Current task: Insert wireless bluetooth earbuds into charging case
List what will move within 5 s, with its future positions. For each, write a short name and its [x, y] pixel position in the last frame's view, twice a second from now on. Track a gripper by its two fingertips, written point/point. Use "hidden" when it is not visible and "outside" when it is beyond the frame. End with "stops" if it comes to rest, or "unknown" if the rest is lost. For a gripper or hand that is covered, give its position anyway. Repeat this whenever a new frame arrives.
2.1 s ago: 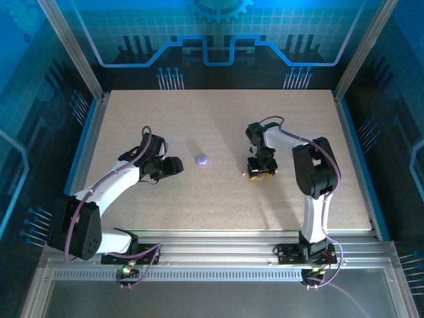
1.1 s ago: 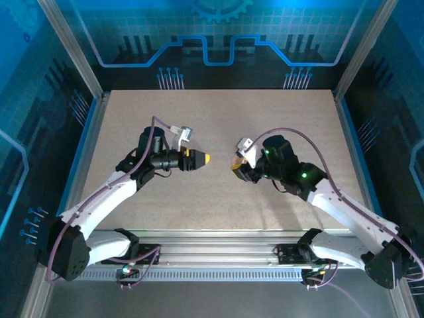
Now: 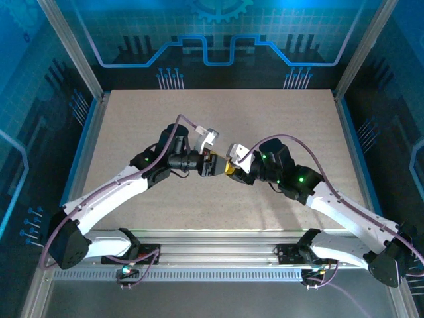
pink charging case: [229, 164] [228, 163] [227, 168] [227, 177] [227, 181] [227, 181] [227, 181] [228, 180] [234, 175] [235, 171] [235, 177]
robot's left gripper: [225, 161]/[230, 166] [226, 161]/[229, 163] [225, 165]/[227, 168] [223, 177]/[224, 180] [224, 180]/[224, 184] [224, 180]/[223, 187] [224, 174]/[224, 187] [219, 166]/[222, 179] [218, 163]/[222, 177] [223, 161]/[225, 176] [228, 167]/[228, 179]
robot's right gripper: [227, 166]/[233, 156] [227, 165]/[233, 155] [227, 176]/[234, 158] [237, 179]/[239, 163] [232, 185]/[231, 172] [230, 181]/[230, 179] [230, 178]/[229, 176] [234, 182]/[234, 180] [241, 176]/[241, 174] [241, 171]/[241, 169] [241, 178]/[241, 176]

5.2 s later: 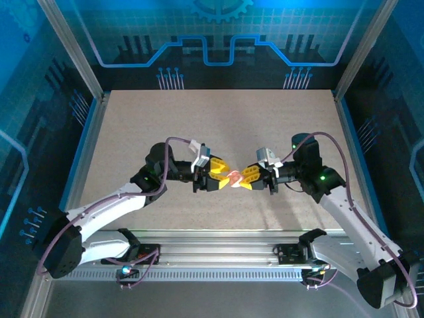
pink charging case: [235, 179] [235, 180] [231, 180] [224, 180] [222, 180] [228, 177] [231, 172] [230, 170] [227, 170] [221, 168] [216, 167]
robot's left gripper: [230, 169]/[229, 179] [231, 174]/[231, 179] [228, 175]/[228, 178] [219, 175]/[219, 178] [217, 176]/[217, 178] [216, 167]/[218, 181] [218, 167]/[220, 183] [225, 170]/[225, 182] [227, 172]/[227, 179] [227, 173]/[227, 178] [215, 169]/[217, 172]
robot's right gripper: [241, 179]/[241, 177] [240, 180]/[240, 178] [240, 183]/[240, 173] [240, 183]/[241, 170] [227, 186]/[228, 175] [228, 181]/[228, 178] [237, 174]/[237, 172] [235, 173]/[235, 170] [234, 175]/[234, 171] [234, 177]/[234, 169] [239, 177]/[244, 168]

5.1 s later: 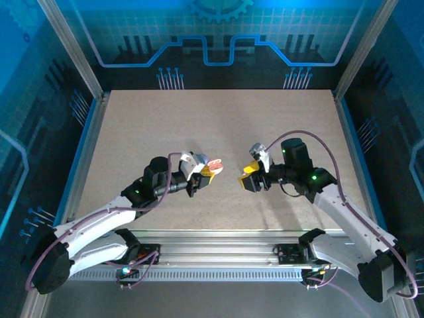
pink charging case: [215, 167] [209, 165] [206, 164] [204, 163] [204, 164] [205, 165] [204, 164] [205, 165] [206, 165] [207, 166] [212, 166]
pink earbud: [244, 174] [244, 174] [244, 174] [246, 176] [250, 180] [253, 181] [252, 181] hidden hidden hidden hidden
robot's left gripper: [211, 170]/[213, 173] [206, 169]/[208, 172] [202, 166]/[204, 169] [201, 167]/[204, 169] [202, 168]/[204, 170] [202, 168]/[204, 170] [201, 168]/[203, 171] [202, 168]/[204, 170] [203, 169]/[205, 171] [203, 170]/[206, 173] [210, 167]/[212, 169]
robot's right gripper: [239, 177]/[245, 170] [233, 162]/[242, 160] [232, 166]/[241, 165] [237, 172]/[247, 171] [243, 181]/[254, 179] [247, 180]/[257, 177] [252, 176]/[259, 171] [250, 182]/[255, 177] [251, 180]/[254, 177] [250, 179]/[253, 177] [251, 172]/[254, 172]

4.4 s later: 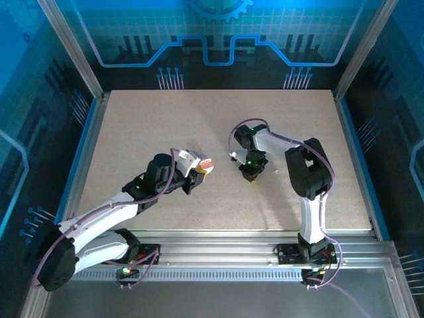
pink charging case: [206, 166] [211, 166] [220, 164] [227, 162] [232, 158] [231, 157] [231, 155] [230, 154] stops
robot's left gripper: [203, 170]/[205, 172] [208, 168]/[210, 170] [218, 168]/[220, 170] [225, 164]/[227, 167] [230, 162]/[232, 164] [231, 160]/[233, 162] [230, 158]/[233, 160] stops
robot's right gripper: [251, 180]/[254, 177] [249, 173]/[252, 172] [251, 173]/[254, 173] [247, 163]/[250, 164] [245, 157]/[248, 157] [238, 150]/[240, 149] stops

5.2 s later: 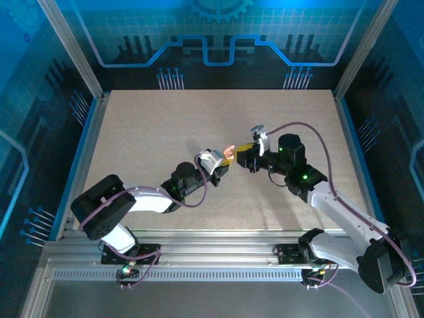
pink charging case: [229, 153] [230, 156] [231, 156] [231, 156] [231, 156] [231, 156] [232, 157] [234, 159] stops
pink earbud: [233, 152] [231, 155] [233, 156] [235, 156] [233, 156] [235, 155] [235, 156] [237, 158] stops
robot's left gripper: [228, 157]/[230, 159] [228, 159]/[230, 161] [229, 160]/[231, 162] [228, 159]/[231, 162] [229, 159]/[231, 162] [229, 159]/[231, 162] [229, 159]/[231, 162] [231, 162]/[233, 165] stops
robot's right gripper: [235, 150]/[238, 148] [232, 156]/[235, 154] [234, 158]/[237, 156] [235, 158]/[239, 156] [235, 158]/[238, 156] [235, 157]/[241, 154] [239, 156]/[245, 152] [252, 154]/[259, 146] [241, 173]/[244, 160] [242, 170]/[245, 160] [243, 169]/[245, 160]

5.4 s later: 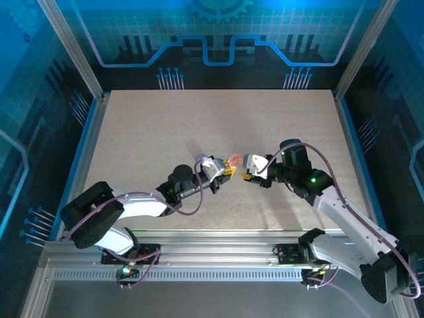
robot's right gripper: [242, 172]/[244, 163] [239, 174]/[240, 167] [236, 173]/[237, 167] [235, 172]/[236, 167] [235, 172]/[236, 168] [235, 172]/[235, 168] [235, 170]/[236, 167] [235, 167]/[235, 165] [234, 162]/[235, 159] [249, 157]/[252, 153] [262, 162]/[264, 163]

